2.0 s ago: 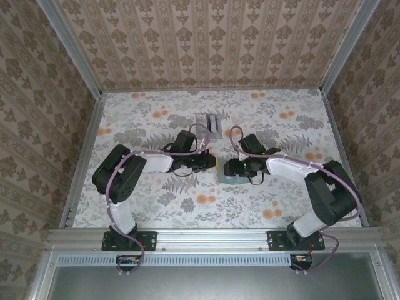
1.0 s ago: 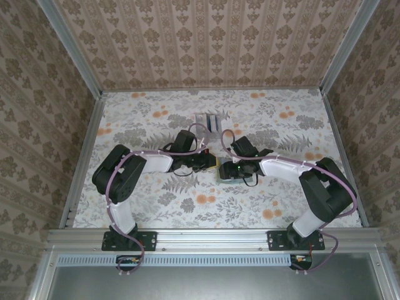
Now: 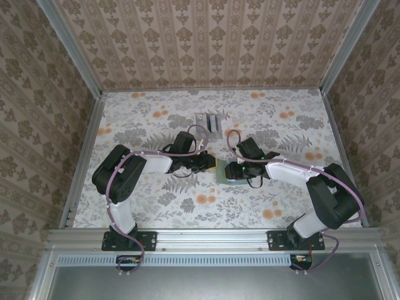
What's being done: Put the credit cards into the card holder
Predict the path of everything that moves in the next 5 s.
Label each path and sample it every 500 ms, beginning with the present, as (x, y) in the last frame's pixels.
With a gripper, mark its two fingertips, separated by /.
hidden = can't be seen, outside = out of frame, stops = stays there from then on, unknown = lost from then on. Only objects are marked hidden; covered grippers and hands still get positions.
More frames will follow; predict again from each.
robot's right gripper: (227, 174)/(235, 173) (222, 172)/(230, 172) (220, 173)/(230, 173) (221, 174)/(228, 174) (225, 173)/(230, 173) (222, 171)/(227, 171) (219, 170)/(226, 170) (221, 170)/(224, 170) (221, 171)/(224, 171) (236, 167)/(247, 168) (234, 166)/(242, 166)

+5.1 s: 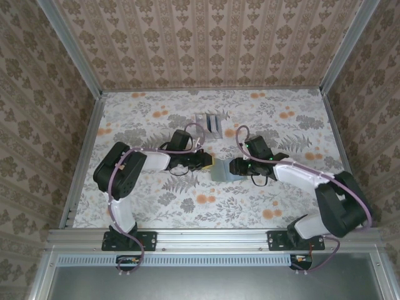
clear plastic card stand: (209, 126) (209, 126) (209, 126) (209, 126) (209, 127) (212, 125) (214, 123) (217, 122) (221, 122) stops
blue credit card: (209, 122) (209, 122) (209, 122) (209, 122) hidden hidden hidden hidden hidden (237, 152) (236, 171)
blue credit card: (209, 122) (209, 122) (209, 122) (209, 122) hidden hidden hidden hidden hidden (223, 119) (223, 119)
robot's left gripper: (213, 165)/(214, 164) (203, 164)/(208, 162) (185, 156)/(191, 154) (169, 158)/(176, 155) (163, 161)/(171, 157) (163, 161)/(170, 157) (165, 162)/(172, 158) (170, 161)/(177, 157) (187, 159)/(193, 156) (210, 173)/(213, 173) (209, 173)/(209, 173)
robot's right gripper: (231, 168)/(238, 168) (233, 165)/(242, 166) (218, 135)/(228, 136) (202, 120)/(216, 119) (207, 125)/(220, 121) (214, 123)/(226, 118) (218, 119)/(225, 115) (219, 118)/(220, 117) (224, 117)/(224, 117) (243, 164)/(244, 164) (242, 170)/(243, 170)

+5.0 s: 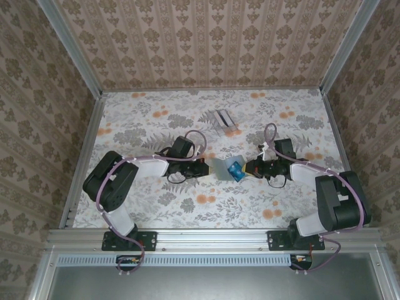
green card holder: (229, 168) (226, 169) (223, 171) (221, 172) (220, 170) (220, 166) (220, 164) (221, 164) (222, 164) (223, 163) (221, 167)
blue credit card: (236, 171) (234, 174) (228, 175) (222, 172) (219, 169) (217, 166) (216, 163) (217, 164) (219, 164) (221, 163) (213, 167)
robot's left gripper: (209, 173)/(209, 173) (203, 169)/(205, 168) (205, 170)/(206, 169) (200, 173)/(200, 173) (199, 172)/(200, 172) (200, 172)/(200, 172) (203, 172)/(203, 172) (202, 172)/(202, 172) (203, 167)/(204, 167) (202, 165)/(203, 164) (200, 163)/(201, 163)
robot's right gripper: (242, 170)/(243, 170) (241, 172)/(241, 173) (234, 174)/(234, 174) (230, 170)/(230, 170) (226, 168)/(227, 168) (224, 166)/(224, 166) (219, 164)/(222, 166) (217, 165)/(223, 166) (221, 165)/(230, 164) (221, 165)/(230, 163) (214, 168)/(221, 167)

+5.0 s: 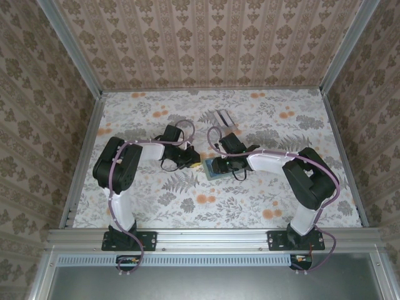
robot's left gripper: (200, 163)/(201, 163) (193, 165)/(194, 164) (194, 169)/(196, 168) (194, 170)/(196, 168) (194, 170)/(196, 169) (194, 170)/(196, 169) (194, 168)/(197, 166) (186, 167)/(191, 163) (181, 162)/(186, 158) (176, 165)/(182, 161) (175, 165)/(181, 162)
robot's right gripper: (214, 168)/(221, 167) (213, 167)/(221, 166) (221, 163)/(232, 162) (223, 166)/(233, 166) (220, 167)/(229, 167) (215, 167)/(223, 167) (204, 173)/(211, 173) (203, 151)/(212, 148) (217, 121)/(229, 119) (219, 116)/(229, 113) (218, 120)/(228, 116)

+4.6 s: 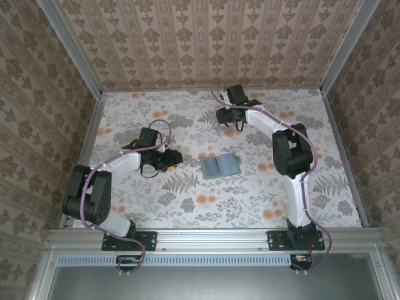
robot's left gripper: (176, 165)/(182, 162) (175, 167)/(181, 163) (173, 165)/(180, 162) (173, 163)/(179, 160) (173, 163)/(179, 160) (173, 165)/(179, 162) (172, 169)/(179, 166) (174, 167)/(180, 164) (183, 162)/(189, 159) (196, 166)/(201, 164) (196, 172)/(199, 171)
robot's right gripper: (220, 117)/(230, 115) (218, 120)/(228, 116) (217, 120)/(227, 116) (220, 118)/(229, 113) (222, 116)/(228, 113) (224, 115)/(225, 114) (224, 115)/(224, 115) (224, 114)/(224, 113) (230, 118)/(230, 118) (229, 160)/(230, 160) (229, 163)/(229, 163)

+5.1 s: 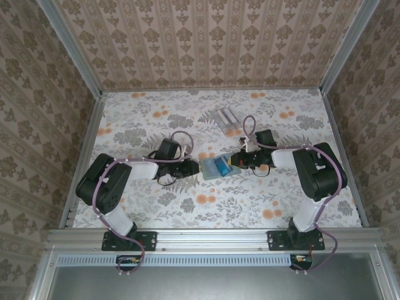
blue credit card: (223, 166) (219, 166) (214, 166) (212, 167) (211, 168) (211, 168) (211, 168) (213, 164) (216, 162) stops
robot's left gripper: (196, 172)/(199, 171) (198, 171)/(200, 170) (199, 170)/(200, 169) (199, 170)/(200, 169) (196, 170)/(198, 169) (194, 169)/(196, 168) (194, 169)/(196, 168) (194, 167)/(196, 166) (194, 164)/(196, 163) (194, 159)/(200, 158) (209, 154)/(215, 154)
robot's right gripper: (228, 163)/(229, 163) (225, 162)/(225, 162) (220, 164)/(220, 164) (214, 165)/(214, 165) (216, 165)/(221, 166) (222, 168)/(230, 168) (223, 172)/(228, 173) (224, 169)/(225, 169) (220, 164)/(222, 164) (210, 157)/(217, 158) (234, 141)/(243, 144)

